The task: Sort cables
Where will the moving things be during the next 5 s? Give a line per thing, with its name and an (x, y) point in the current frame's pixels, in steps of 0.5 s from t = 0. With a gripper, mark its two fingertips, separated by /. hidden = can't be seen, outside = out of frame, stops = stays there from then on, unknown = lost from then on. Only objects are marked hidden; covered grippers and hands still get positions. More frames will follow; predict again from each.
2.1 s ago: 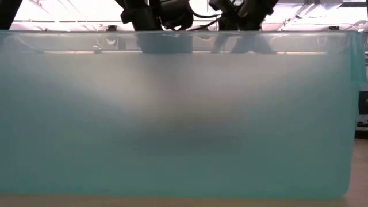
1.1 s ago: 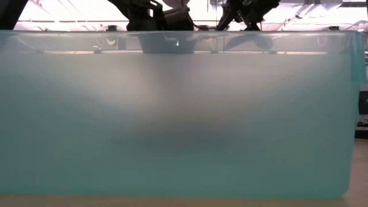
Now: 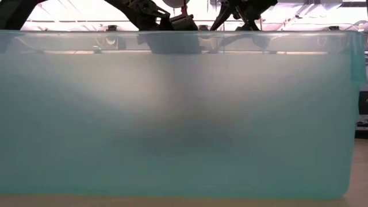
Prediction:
left gripper: (174, 116)/(189, 116) (177, 119)/(192, 119) (178, 109)/(192, 109) (182, 101)/(195, 101) (181, 106)/(195, 106) (176, 114)/(191, 114) (171, 120)/(186, 120) (170, 121)/(185, 121) (171, 115)/(186, 115) (166, 116)/(181, 116) (160, 119)/(174, 119)
right gripper: (208, 33)/(257, 33) (206, 30)/(255, 31) (207, 26)/(252, 28) (207, 24)/(249, 27) (205, 23)/(247, 25) (202, 21)/(246, 23) (200, 19)/(246, 22) stops

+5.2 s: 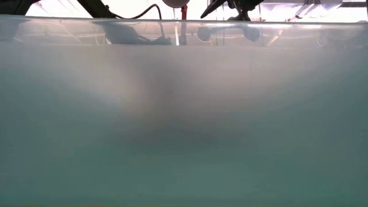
left gripper: (158, 121)/(171, 121) (161, 118)/(175, 118) (137, 98)/(152, 98) (112, 117)/(127, 117) (117, 118)/(131, 118) (120, 118)/(133, 118) (120, 118)/(133, 118) (113, 110)/(127, 110) (95, 89)/(109, 89) (57, 79)/(71, 79) (19, 68)/(33, 68)
right gripper: (201, 18)/(247, 22) (201, 17)/(248, 21) (201, 17)/(248, 21) (201, 17)/(248, 21) (201, 16)/(248, 21) (201, 16)/(248, 21) (201, 16)/(248, 21) (201, 13)/(249, 19) (201, 6)/(251, 14) outside outside

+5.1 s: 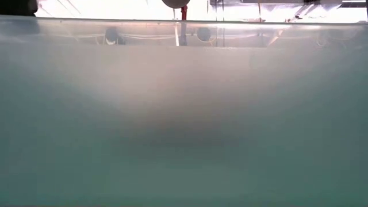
coiled white cable: hidden hidden hidden hidden hidden hidden hidden hidden (313, 21) hidden (184, 16)
right gripper: outside outside outside outside outside outside outside outside (289, 22)/(299, 22) outside (175, 20)/(190, 22)

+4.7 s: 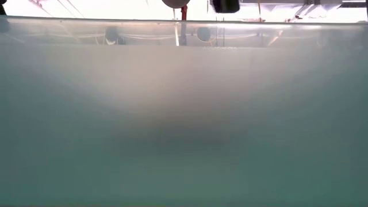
translucent blue plastic bin: (183, 113) (183, 113) (183, 113) (183, 113) (183, 113) (183, 113) (183, 113) (183, 112) (184, 107) stops
right gripper: outside (175, 20)/(190, 22) (177, 57)/(190, 58) (178, 93)/(190, 93) (179, 108)/(192, 108) (181, 116)/(194, 116) (179, 120)/(193, 120) (180, 131)/(194, 131) (187, 138)/(201, 138) (173, 106)/(189, 106) (176, 101)/(192, 101)

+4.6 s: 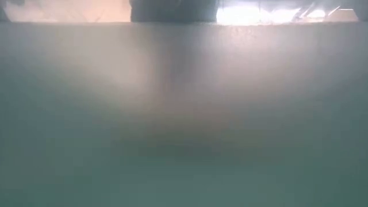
right gripper: (168, 95)/(184, 95) (177, 102)/(194, 102) (190, 124)/(205, 124) (183, 118)/(199, 118) (177, 110)/(192, 110) (177, 118)/(193, 118) (183, 130)/(198, 130) (189, 135)/(204, 135) (189, 135)/(204, 135) (189, 132)/(204, 132) (191, 124)/(206, 124)

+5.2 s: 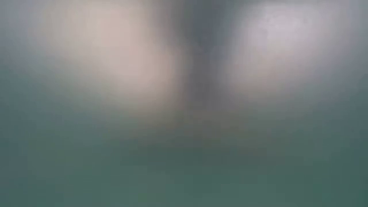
translucent blue plastic bin: (184, 103) (184, 103) (184, 103) (184, 103) (185, 108) (185, 91) (183, 87) (182, 102) (181, 113) stops
left gripper: outside outside outside outside outside outside outside outside (21, 85)/(38, 85) (52, 92)/(70, 92) (80, 101)/(98, 101)
right gripper: (192, 121)/(207, 121) (189, 122)/(205, 122) (186, 123)/(202, 123) (195, 124)/(211, 124) (193, 131)/(209, 131) (181, 137)/(198, 137) (176, 106)/(201, 110) (175, 53)/(213, 62) (175, 11)/(225, 24) (185, 13)/(240, 22) (191, 14)/(251, 19)

